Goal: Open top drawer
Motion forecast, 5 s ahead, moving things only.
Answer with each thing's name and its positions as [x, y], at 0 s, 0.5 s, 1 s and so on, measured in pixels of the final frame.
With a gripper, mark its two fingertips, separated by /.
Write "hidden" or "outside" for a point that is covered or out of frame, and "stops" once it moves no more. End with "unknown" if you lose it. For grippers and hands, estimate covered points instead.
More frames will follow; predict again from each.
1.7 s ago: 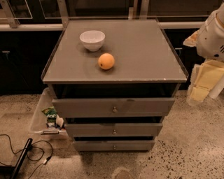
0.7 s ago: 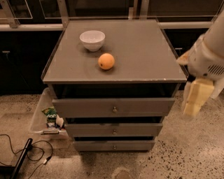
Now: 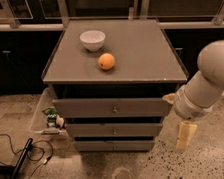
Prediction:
robot gripper: [163, 98]/[180, 151] [162, 97]/[177, 147] [160, 96]/[174, 143] [158, 94]/[171, 138] [158, 92]/[169, 136] [150, 92]/[160, 134] [144, 90]/[154, 131] [141, 89]/[150, 128] [139, 90]/[148, 127] [138, 94]/[143, 120] [139, 96]/[140, 110]

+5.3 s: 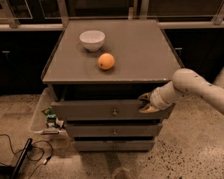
grey top drawer: [114, 103] [114, 103] [114, 103] [114, 104] [114, 106] [114, 108] [114, 108] [114, 109] [114, 112] [114, 115] [114, 121]
robot gripper: [139, 98]/[140, 111] [139, 98]/[140, 111] [139, 98]/[140, 111] [138, 99]/[140, 113] [139, 102]/[141, 117] [141, 105]/[143, 119] [142, 106]/[143, 119] [143, 107]/[145, 123] [146, 112]/[150, 134] [148, 118]/[154, 142] [150, 129]/[154, 143]

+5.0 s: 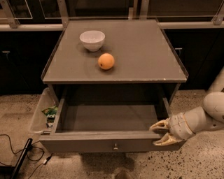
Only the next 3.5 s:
robot gripper: [150, 129]/[154, 143] [148, 126]/[156, 146] [147, 120]/[165, 157] [148, 122]/[159, 154] [149, 129]/[154, 150] [153, 131]/[156, 148] [154, 131]/[157, 146] [153, 122]/[168, 161]

